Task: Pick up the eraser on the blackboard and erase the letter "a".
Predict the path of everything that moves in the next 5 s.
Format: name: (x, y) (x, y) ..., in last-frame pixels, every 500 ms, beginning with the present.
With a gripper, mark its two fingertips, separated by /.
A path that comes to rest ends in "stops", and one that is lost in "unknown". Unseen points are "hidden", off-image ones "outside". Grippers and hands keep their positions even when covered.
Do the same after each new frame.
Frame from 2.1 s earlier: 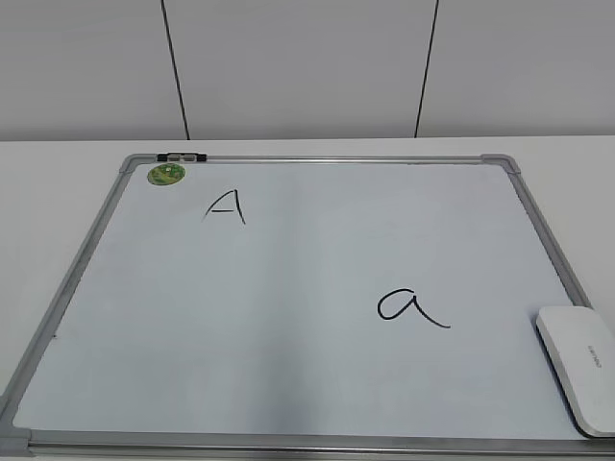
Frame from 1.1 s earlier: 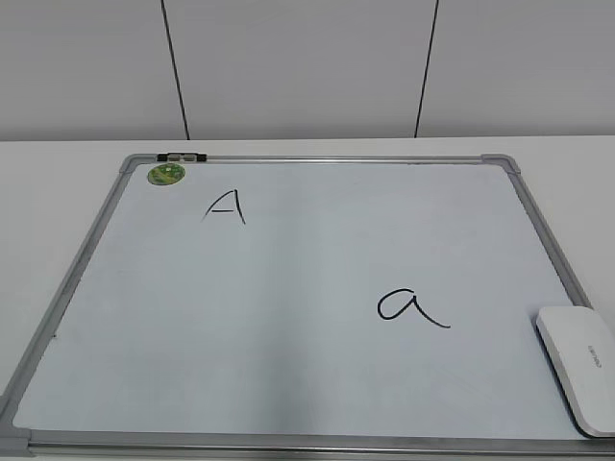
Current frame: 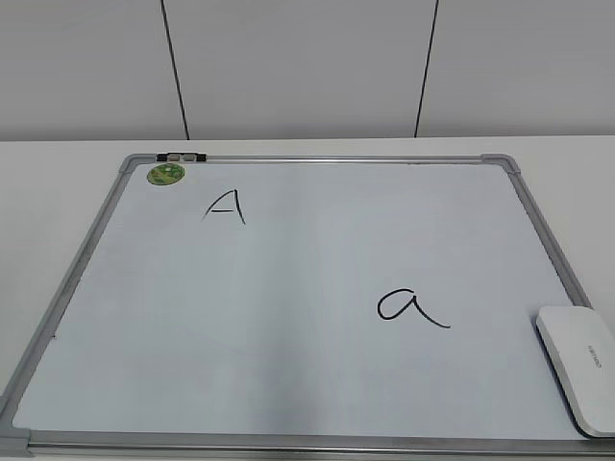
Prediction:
robot's left gripper: outside outside outside (7, 218)/(57, 219) (59, 228)/(99, 227) (67, 235)/(97, 231) (83, 235)/(105, 231) (89, 242)/(107, 238) (93, 248)/(109, 244) (101, 245)/(106, 244) (101, 246)/(106, 245)

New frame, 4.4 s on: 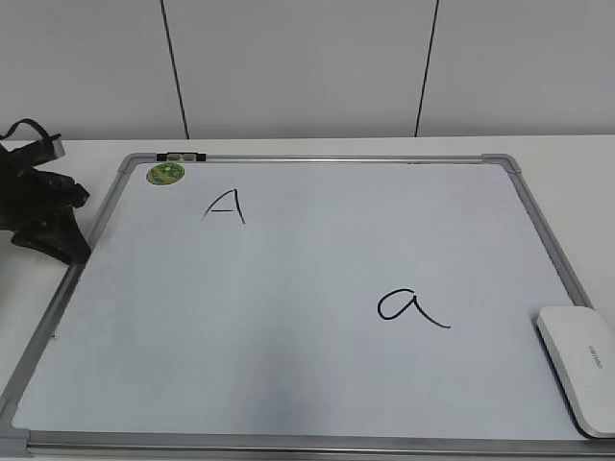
robot's right gripper: outside outside outside outside (611, 355)/outside (571, 364)/outside (572, 368)/outside (561, 357)/outside (558, 377)/outside (561, 380)/outside (562, 380)/outside

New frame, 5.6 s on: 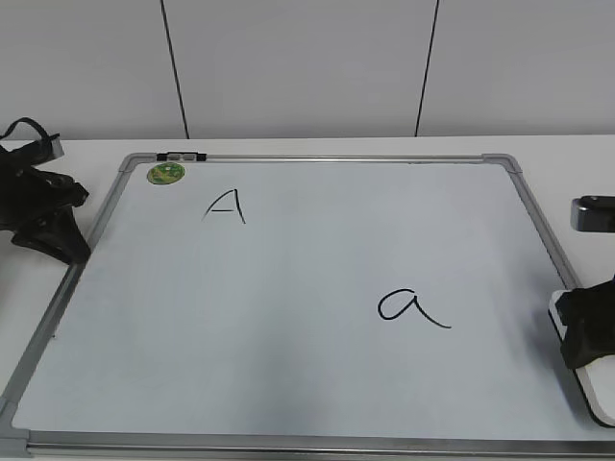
white eraser: (598, 357) (547, 305) (493, 300) (463, 308) (368, 320) (353, 318) (400, 291) (451, 255) (498, 228) (537, 231) (538, 235)
robot's right gripper: (572, 366)/outside (517, 289)/(569, 284) (462, 309)/(507, 302) (438, 318)/(481, 306) (328, 335)/(367, 313) (331, 330)/(370, 307) (381, 295)/(419, 280) (423, 273)/(461, 260) (474, 221)/(517, 215) (511, 238)/(556, 236) (512, 242)/(557, 241)

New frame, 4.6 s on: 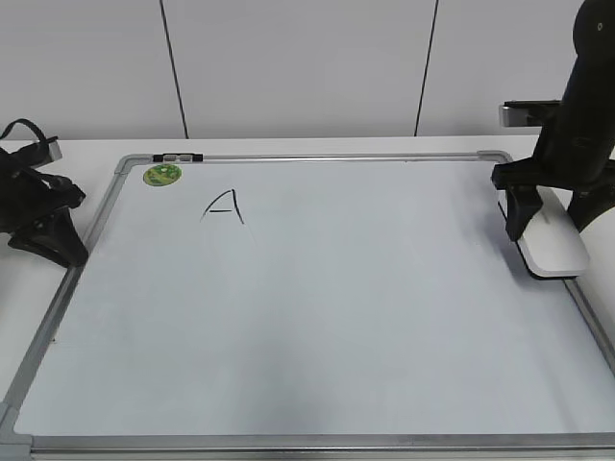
white eraser: (543, 231) (537, 236) (535, 242) (533, 248) stops
robot's left gripper: (93, 250)/(97, 249) (92, 250)/(98, 249) (92, 250)/(98, 249) (92, 250)/(98, 249) (89, 251)/(99, 248) (79, 215)/(107, 208) (47, 127)/(83, 123) outside outside outside outside
robot's right gripper: (516, 238)/(561, 236) (511, 240)/(556, 239) (509, 244)/(553, 243) (506, 256)/(552, 255) (504, 219)/(554, 218) (522, 149)/(574, 147) (579, 52)/outside outside outside outside outside

